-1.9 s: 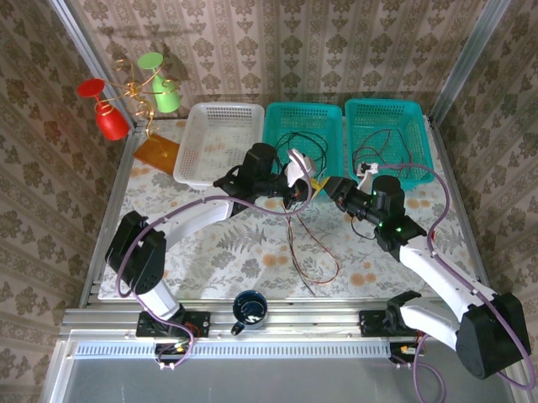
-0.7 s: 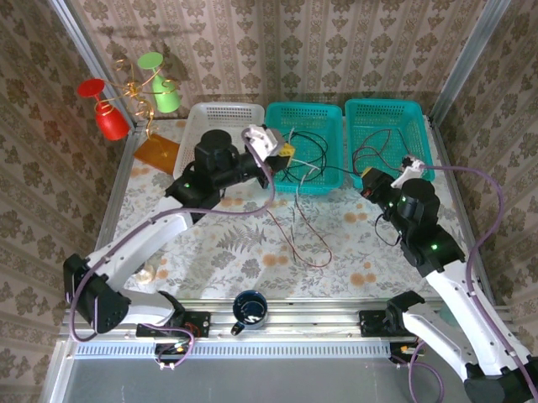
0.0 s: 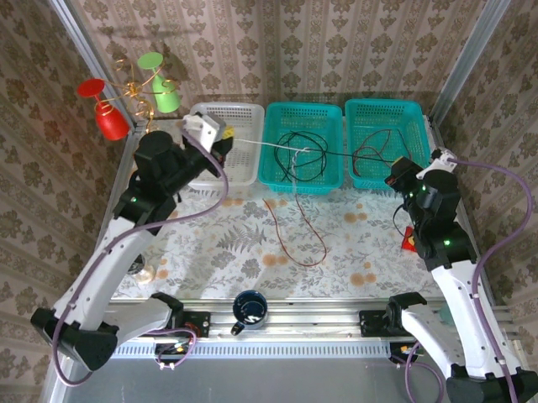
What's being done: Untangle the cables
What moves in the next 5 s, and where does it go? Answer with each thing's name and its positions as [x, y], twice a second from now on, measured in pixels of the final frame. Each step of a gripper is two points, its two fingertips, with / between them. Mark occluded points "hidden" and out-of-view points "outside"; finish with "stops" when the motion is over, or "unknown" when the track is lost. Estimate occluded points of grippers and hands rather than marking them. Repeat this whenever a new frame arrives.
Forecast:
black cable: [325, 157] [334, 163] [378, 210] [382, 174] [361, 164] [334, 160] [306, 156] [301, 155] stops
white cable: [283, 153] [240, 161] [159, 195] [158, 199] [163, 200] [171, 201] [179, 201] [191, 192] [202, 168] [209, 126] [218, 114]
robot's left gripper: [232, 130]/[232, 130] [171, 147]/[171, 147] [139, 166]/[139, 166] [160, 168]/[161, 169] [198, 191]/[198, 191] [197, 188]/[198, 188] [198, 188]/[198, 188] [199, 184]/[200, 184] [192, 132]/[192, 132] [193, 65]/[194, 65] [187, 17]/[188, 17]
robot's right gripper: [402, 158]/[403, 158] [425, 160]/[426, 160] [452, 170]/[453, 171] [441, 134]/[441, 135] [391, 47]/[391, 47] [335, 34]/[336, 34] [309, 133]/[309, 133] [295, 157]/[309, 157] [298, 135]/[327, 134] [309, 154]/[340, 155] [315, 159]/[345, 161]

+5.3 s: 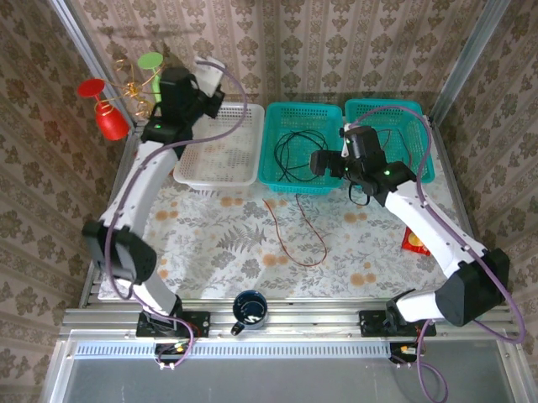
white cable: [224, 134] [220, 151] stops
white cable: [303, 235] [303, 235] [303, 235] [303, 235] [303, 235] [303, 235] [303, 235] [304, 234] [308, 228] [308, 220] [308, 217]
red cable: [298, 234] [298, 234] [298, 234] [298, 234] [298, 234] [298, 234] [298, 234] [299, 231] [303, 218] [305, 202] [304, 196]
robot's left gripper: [215, 80]/[215, 81] [231, 154]/[231, 154] [220, 144]/[238, 149] [225, 146]/[246, 154] [226, 192]/[246, 197] [210, 202]/[229, 202] [210, 207]/[226, 206] [229, 207]/[242, 207] [245, 197]/[258, 198] [254, 198]/[268, 196] [276, 198]/[288, 192]
robot's right gripper: [317, 159]/[348, 161] [323, 160]/[354, 162] [327, 177]/[358, 179] [320, 221]/[344, 220] [297, 241]/[310, 237] [279, 240]/[285, 238] [280, 240]/[281, 240] [282, 238]/[283, 238] [298, 214]/[298, 214] [302, 197]/[303, 197] [301, 188]/[302, 188]

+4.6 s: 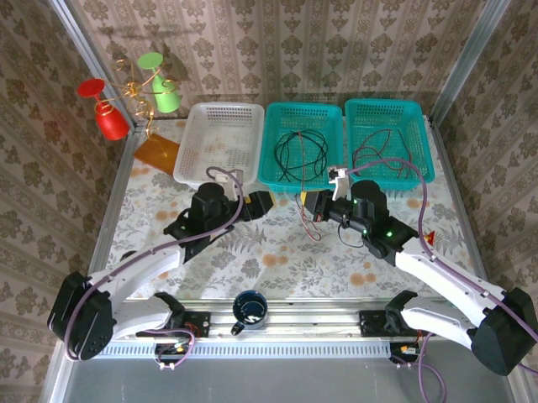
white cable: [308, 218] [308, 216] [309, 212] [310, 211] [310, 212] [310, 213] [308, 211] [297, 200] [280, 185] [215, 188] [177, 185]
red cable: [305, 199] [304, 195] [311, 188] [314, 187] [314, 189] [313, 190] [319, 188] [346, 179] [379, 179] [407, 196] [410, 208]
robot's left gripper: [258, 199]/[273, 196] [281, 199]/[292, 193] [294, 190]/[301, 185] [287, 184]/[304, 194] [284, 197]/[290, 226] [293, 191]/[296, 215] [301, 197]/[301, 198] [273, 180]/[273, 181] [220, 170]/[220, 170] [168, 175]/[169, 175] [171, 168]/[172, 168]
robot's right gripper: [302, 194]/[303, 194] [301, 188]/[301, 188] [306, 184]/[306, 184] [317, 186]/[317, 186] [314, 186]/[314, 186] [312, 191]/[312, 191] [316, 190]/[316, 190] [355, 177]/[355, 177] [410, 173]/[411, 173] [443, 181]/[444, 182] [430, 189]/[431, 190]

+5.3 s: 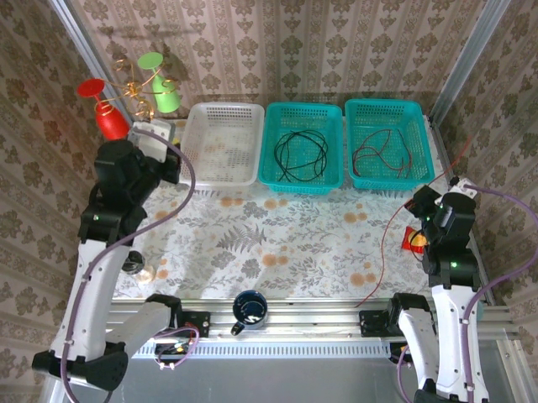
white cable: [187, 172] [207, 118] [235, 139] [255, 148] [237, 118] [224, 128] [225, 145] [224, 151] stops
red cable: [402, 210] [402, 210] [398, 205] [395, 201] [395, 199] [406, 175] [419, 151] [414, 154] [418, 129] [415, 92] [397, 92]
robot's left gripper: [175, 141]/[175, 141] [183, 86]/[183, 86] [186, 82]/[187, 82] [214, 138]/[215, 138] [201, 63]/[201, 63] [199, 100]/[199, 100] [215, 136]/[215, 136] [223, 159]/[230, 162] [211, 131]/[230, 137] [224, 144]/[245, 153] [259, 168]/[278, 179]
robot's right gripper: [425, 188]/[425, 188] [423, 187]/[424, 187] [415, 181]/[415, 182] [417, 176]/[418, 176] [417, 176]/[417, 177] [426, 153]/[427, 153] [431, 140]/[432, 140] [430, 141]/[431, 141] [433, 123]/[434, 124] [442, 47]/[443, 47] [422, 46]/[423, 46]

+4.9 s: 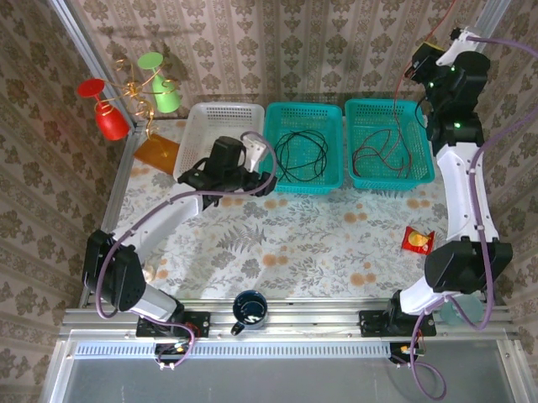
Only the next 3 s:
red cable: [398, 88] [390, 121] [382, 155] stops
robot's left gripper: [253, 168]/[272, 178] [289, 152]/[307, 163] [308, 154]/[326, 164] [312, 159]/[329, 169] [300, 163]/[318, 174] [243, 164]/[267, 178] [168, 189]/[199, 190]
robot's right gripper: [424, 44]/[425, 44] [398, 93]/[399, 93] [377, 145]/[377, 145] [371, 152]/[386, 157] [377, 139]/[405, 151] [371, 189]/[400, 198] [372, 196]/[402, 201]

